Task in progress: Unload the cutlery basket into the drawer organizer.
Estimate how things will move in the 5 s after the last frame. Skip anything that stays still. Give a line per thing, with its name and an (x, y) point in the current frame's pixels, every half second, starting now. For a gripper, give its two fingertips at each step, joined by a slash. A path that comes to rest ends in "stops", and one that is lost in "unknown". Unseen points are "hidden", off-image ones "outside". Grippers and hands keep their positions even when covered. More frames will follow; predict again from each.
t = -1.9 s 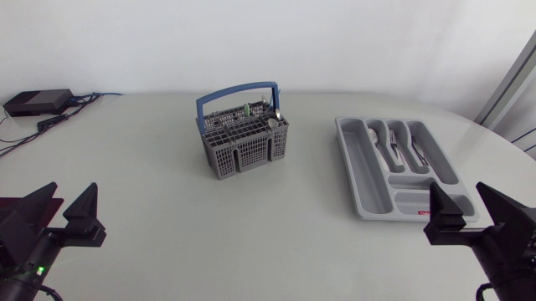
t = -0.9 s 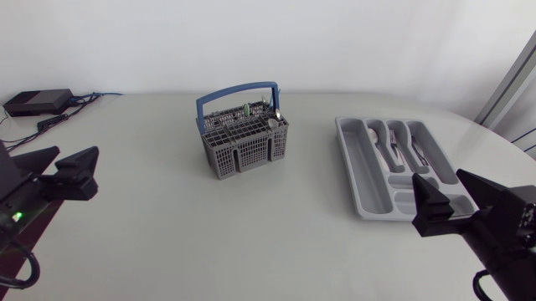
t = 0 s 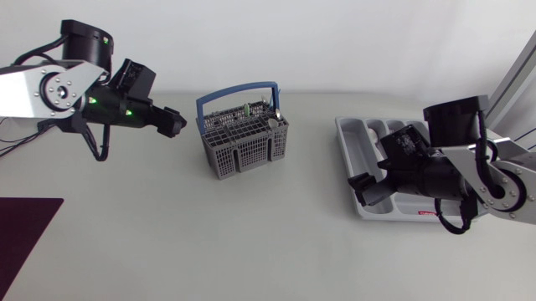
gray cutlery basket with blue handle: (244, 135) (244, 135) (245, 135) (243, 154) (244, 162) (245, 170) stops
white plastic spoon: (273, 133) (273, 133) (274, 132) (275, 154) (277, 163) (279, 172) hidden hidden hidden hidden (279, 174)
small metal spoon: (277, 123) (277, 123) (278, 122) (281, 142) (284, 151) (287, 160) hidden hidden hidden hidden hidden
robot's left gripper: (167, 119)/(193, 131) (197, 108)/(217, 119) (209, 114)/(214, 118) (204, 133)/(208, 138) (191, 154)/(202, 177) (230, 140)/(231, 189) (279, 156)/(269, 186) (280, 164)/(271, 185) (283, 164)/(275, 179) (283, 166)/(280, 172) (283, 151)/(280, 157)
robot's right gripper: (346, 184)/(377, 167) (329, 189)/(356, 170) (327, 191)/(353, 171) (327, 191)/(354, 170) (330, 202)/(357, 177) (333, 210)/(359, 184) (332, 212)/(357, 185) (330, 212)/(355, 186) (330, 212)/(355, 185) (330, 213)/(355, 186) (331, 217)/(355, 189)

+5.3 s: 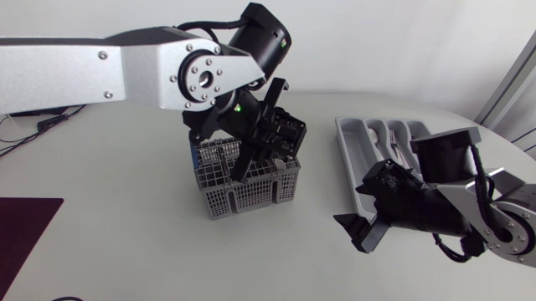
white plastic spoon: (279, 174) (279, 174) hidden (279, 174) (280, 172) (279, 162) (281, 156) (292, 149) (334, 134) (348, 167) (345, 168)
robot's left gripper: (282, 148)/(277, 159) (285, 156)/(270, 181) (284, 160)/(274, 178) (280, 167)/(278, 171) (280, 165)/(279, 167) (278, 149)/(277, 152) (278, 142)/(276, 145) (285, 138)/(284, 141) (317, 120)/(319, 124) (323, 149)/(326, 152) (322, 153)/(324, 156)
robot's right gripper: (333, 221)/(357, 192) (331, 225)/(355, 196) (321, 223)/(344, 193) (321, 223)/(343, 193) (319, 224)/(342, 194) (319, 224)/(341, 193) (319, 224)/(343, 192) (327, 208)/(357, 173) (331, 189)/(369, 151) (331, 178)/(366, 144) (333, 168)/(347, 153)

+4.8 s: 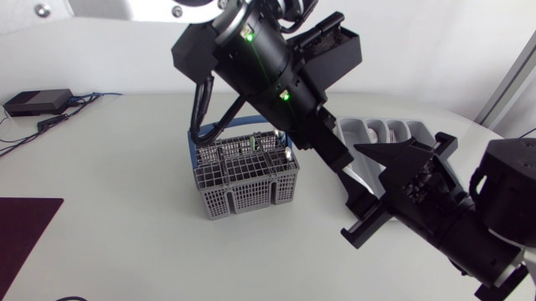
white plastic spoon: (346, 170) (344, 166) (342, 165) (361, 178) (381, 190) (399, 207) (426, 204) (432, 202) (428, 207) (424, 212) (424, 212)
robot's left gripper: (323, 153)/(325, 156) (322, 154)/(324, 156) (320, 152)/(322, 155) (310, 118)/(336, 141) (279, 132)/(310, 155) (278, 154)/(308, 171) (278, 153)/(308, 167) (282, 151)/(312, 164) (278, 160)/(308, 173) (280, 156)/(309, 168) (282, 151)/(304, 159)
robot's right gripper: (333, 169)/(354, 148) (332, 166)/(341, 157) (334, 165)/(336, 162) (331, 179)/(333, 177) (366, 189)/(367, 186) (391, 211)/(392, 208) (426, 200)/(426, 198) (432, 204)/(431, 202) (428, 210)/(427, 198) (420, 224)/(420, 207) (403, 236)/(404, 216)

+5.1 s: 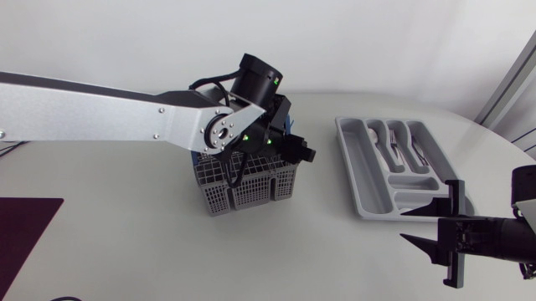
small metal spoon: hidden hidden hidden hidden hidden (292, 150) (295, 143) (300, 147) (306, 186) (312, 219) (317, 225)
robot's left gripper: (283, 150)/(304, 158) (286, 150)/(302, 156) (289, 158)/(299, 162) (293, 161)/(296, 163) (297, 163)/(299, 164) (297, 152)/(300, 153) (299, 142)/(301, 143) (302, 145)/(304, 147) (307, 200)/(308, 203) (309, 237)/(309, 242) (313, 242)/(312, 246)
robot's right gripper: (398, 237)/(399, 216) (375, 236)/(377, 210) (374, 233)/(377, 207) (372, 239)/(375, 212) (371, 240)/(374, 213) (361, 240)/(364, 212) (355, 227)/(360, 198) (349, 215)/(355, 184) (343, 221)/(346, 187) (332, 243)/(328, 207) (324, 255)/(319, 229)

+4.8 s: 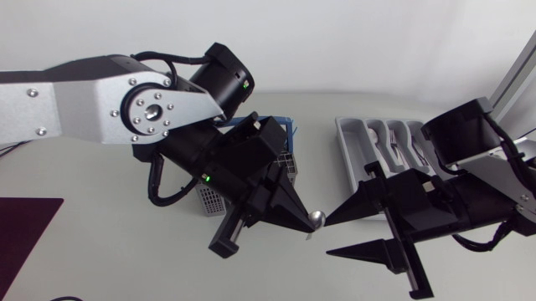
small metal spoon: (315, 222) (320, 228) (319, 233) (330, 225) (383, 196) (430, 191) (423, 203) (418, 208) stops
robot's left gripper: (310, 239)/(309, 243) (314, 245)/(313, 250) (314, 250)/(313, 254) (312, 192)/(307, 235) (260, 155)/(267, 193) (226, 164)/(238, 197) (214, 170)/(226, 201) (203, 169)/(217, 201) (191, 191)/(207, 224) (193, 201)/(205, 224) (200, 216)/(203, 220)
robot's right gripper: (325, 257)/(320, 228) (319, 251)/(316, 234) (315, 247)/(314, 244) (323, 241)/(323, 241) (382, 202)/(382, 202) (429, 197)/(429, 197) (422, 207)/(422, 207) (414, 208)/(422, 185) (339, 166)/(357, 139) (302, 126)/(319, 111) (282, 113)/(284, 112)

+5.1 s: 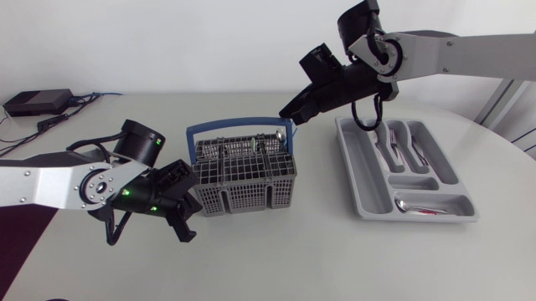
gray cutlery basket with blue handle: (243, 171) (246, 171) (248, 169) (249, 168) (251, 171) (247, 173) (244, 176) (239, 177) (230, 175) (227, 177) (226, 178)
robot's left gripper: (200, 213)/(202, 217) (201, 181)/(203, 184) (196, 173)/(198, 176) (202, 162)/(204, 164) (218, 139)/(220, 141) (201, 146)/(203, 149) (206, 199)/(207, 203) (212, 209)/(213, 213) (186, 207)/(187, 212) (194, 240)/(194, 245) (188, 215)/(189, 219)
robot's right gripper: (278, 118)/(280, 117) (283, 143)/(283, 142) (317, 138)/(317, 138) (298, 156)/(298, 156) (284, 183)/(284, 183) (299, 161)/(299, 161) (288, 136)/(288, 136) (276, 126)/(276, 126) (268, 125)/(268, 125) (260, 129)/(260, 129) (262, 139)/(262, 139)

